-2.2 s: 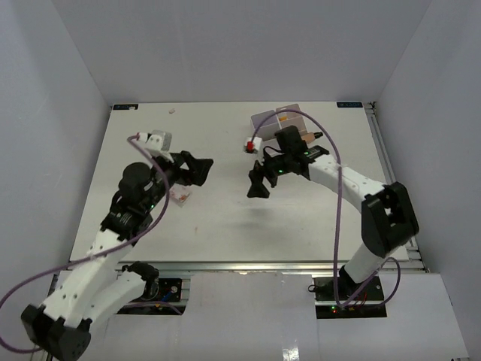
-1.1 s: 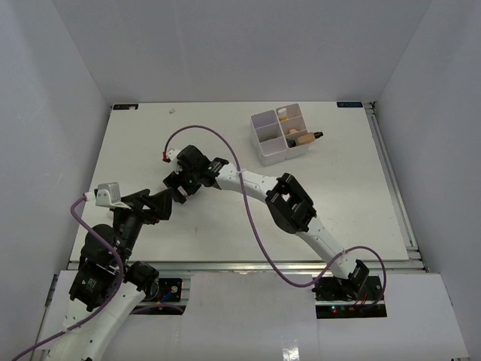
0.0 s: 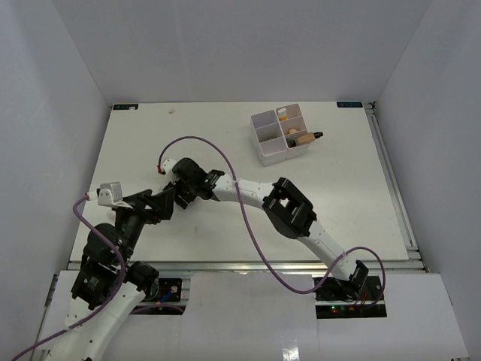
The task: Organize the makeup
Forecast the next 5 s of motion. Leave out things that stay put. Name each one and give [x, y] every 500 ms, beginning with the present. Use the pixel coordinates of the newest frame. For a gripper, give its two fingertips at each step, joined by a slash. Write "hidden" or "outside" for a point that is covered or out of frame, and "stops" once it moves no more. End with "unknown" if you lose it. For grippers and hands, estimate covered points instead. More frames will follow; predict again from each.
clear pink makeup packet: [180, 194] [220, 175] [259, 175] [271, 179] [272, 177] [275, 168] [274, 143] [273, 137] [272, 140] [271, 144] [271, 144]
robot's left gripper: [151, 188]/[173, 187] [193, 181]/[209, 183] [239, 171]/[247, 165] [254, 174]/[261, 169] [267, 180]/[270, 178] [270, 174]/[271, 173] [268, 140]/[270, 141] [265, 134]/[267, 137] [267, 140]/[269, 143] [265, 140]/[269, 147] [259, 135]/[269, 145]
robot's right gripper: [179, 202]/[188, 189] [231, 190]/[237, 174] [275, 194]/[283, 177] [277, 195]/[285, 178] [278, 193]/[286, 175] [278, 193]/[289, 170] [293, 183]/[308, 161] stops

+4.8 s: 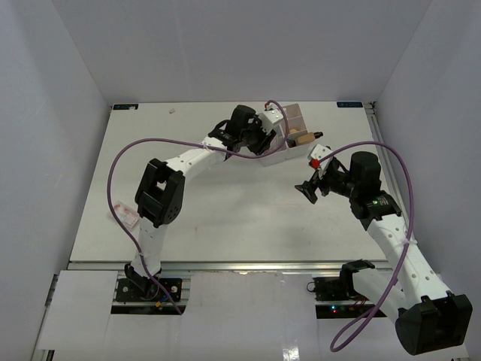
clear pink makeup packet: [125, 215] [128, 217] [129, 217] [129, 217] [129, 217] [130, 217] [132, 214] [169, 194] [239, 174] [264, 171] [270, 174]
robot's left gripper: [263, 139]/[270, 147] [202, 135]/[223, 139] [131, 203]/[144, 183] [124, 218]/[137, 197] [113, 220]/[126, 200] [117, 223]/[130, 204] [122, 219]/[131, 204] [152, 200]/[162, 186] [245, 162]/[254, 162] [260, 165]/[269, 176] [268, 169]/[277, 183]
robot's right gripper: [295, 185]/[309, 164] [295, 187]/[308, 165] [294, 189]/[306, 167] [292, 191]/[304, 170] [292, 193]/[304, 172] [292, 193]/[303, 172] [292, 194]/[303, 172] [292, 195]/[302, 173] [290, 184]/[299, 169] [290, 162]/[296, 160] [271, 163]/[283, 164]

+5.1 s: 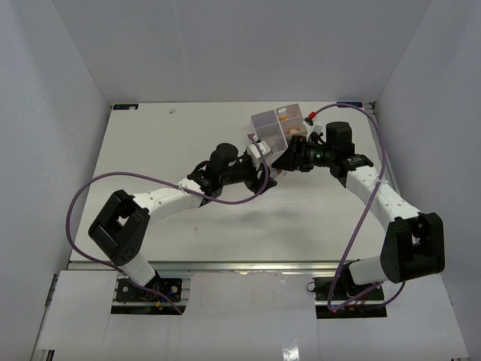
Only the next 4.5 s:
clear pink makeup packet: [272, 174] [272, 172] [277, 155] [282, 135] [280, 139] [276, 145] stops
robot's left gripper: [267, 168]/[277, 183] [265, 168]/[275, 182] [256, 152]/[272, 170] [224, 144]/[244, 159] [221, 146]/[240, 159] [220, 146]/[240, 159] [222, 148]/[241, 160] [228, 154]/[245, 166] [226, 158]/[242, 171] [226, 159]/[243, 172]
robot's right gripper: [272, 165]/[282, 165] [273, 166]/[275, 166] [279, 151]/[281, 151] [282, 121]/[283, 118] [281, 139]/[280, 136] [273, 143]/[272, 140] [273, 147]/[269, 126] [298, 173]/[310, 154] [315, 175]/[338, 168] [319, 174]/[343, 168]

